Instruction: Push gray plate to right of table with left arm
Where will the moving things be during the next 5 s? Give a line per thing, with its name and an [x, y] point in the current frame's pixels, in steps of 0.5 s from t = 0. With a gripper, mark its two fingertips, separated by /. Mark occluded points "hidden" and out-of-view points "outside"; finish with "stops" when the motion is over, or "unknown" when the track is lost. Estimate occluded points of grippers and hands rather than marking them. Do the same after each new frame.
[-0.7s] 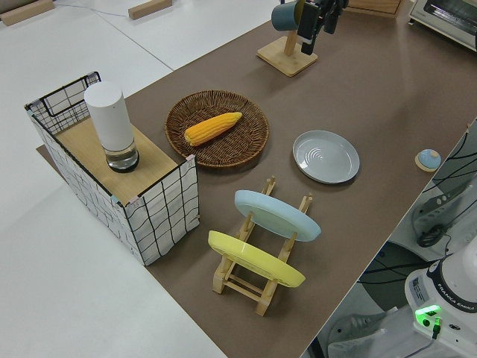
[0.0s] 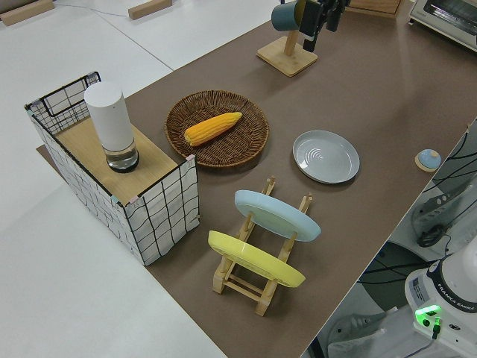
gray plate: [326, 157] [326, 157] [326, 157] [326, 157] [326, 157] [326, 157] [326, 157] [326, 157] [326, 157] [335, 149] [343, 141]
black robot gripper: [308, 50]/[331, 30] [301, 65]/[325, 44] [299, 87]/[322, 66] [303, 119]/[324, 97] [307, 151]/[326, 129] [312, 175]/[328, 152] [317, 185]/[331, 164] [318, 184]/[327, 170] [319, 182]/[323, 177] [328, 173]/[331, 168] [336, 165]/[340, 159]

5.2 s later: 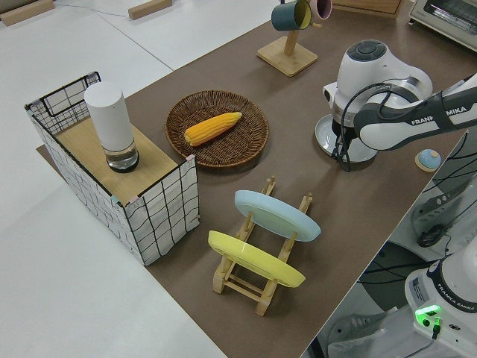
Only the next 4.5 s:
gray plate: [347, 138] [363, 122] [379, 107] [391, 95] [396, 89] stops
black robot gripper: [340, 161]/[344, 156] [359, 144]/[363, 139] [378, 127]/[381, 122] [391, 114]/[394, 109] [396, 107]/[399, 103] [395, 106]/[400, 98] [393, 107]/[401, 93] [389, 106]/[400, 87] [360, 87]/[375, 67] [332, 69]/[350, 47]

